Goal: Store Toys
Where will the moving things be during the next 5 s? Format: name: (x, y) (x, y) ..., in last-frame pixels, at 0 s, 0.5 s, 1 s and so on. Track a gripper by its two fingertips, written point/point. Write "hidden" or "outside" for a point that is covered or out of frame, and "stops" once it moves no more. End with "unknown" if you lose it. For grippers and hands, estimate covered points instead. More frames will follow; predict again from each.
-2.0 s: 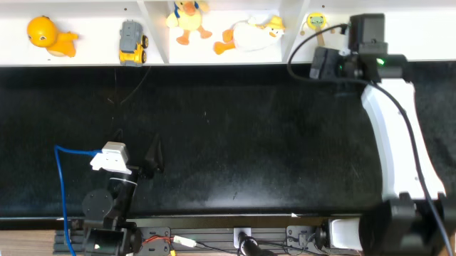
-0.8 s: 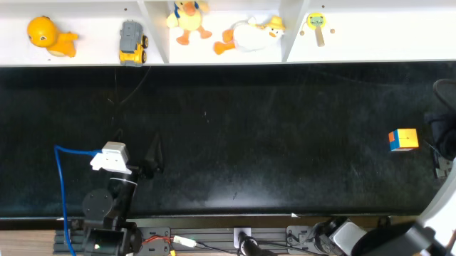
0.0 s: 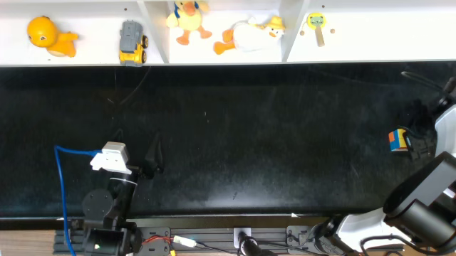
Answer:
multicolored puzzle cube: (403, 140) (403, 140) (406, 140) (408, 140) (411, 127) (418, 68) (413, 56) (408, 45) (403, 36) (401, 39) (398, 41)
robot's right gripper: (396, 120)/(412, 151) (395, 126)/(410, 156) (396, 133)/(405, 152) (399, 137)/(406, 149) (414, 117)/(424, 128) (405, 68)/(423, 69) (407, 51)/(424, 51) (392, 41)/(406, 40) (394, 35)/(408, 33) (384, 34)/(417, 33) (381, 39)/(413, 43)

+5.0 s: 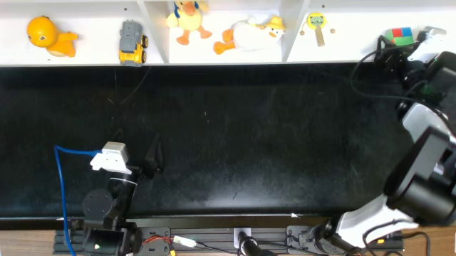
robot's right gripper: (381, 39)/(413, 43) (391, 63)/(428, 75) (331, 87)/(373, 83) (301, 97)/(341, 86) (302, 101)/(342, 93) (308, 122)/(348, 116) (313, 131)/(349, 131) (312, 127)/(345, 128) stops

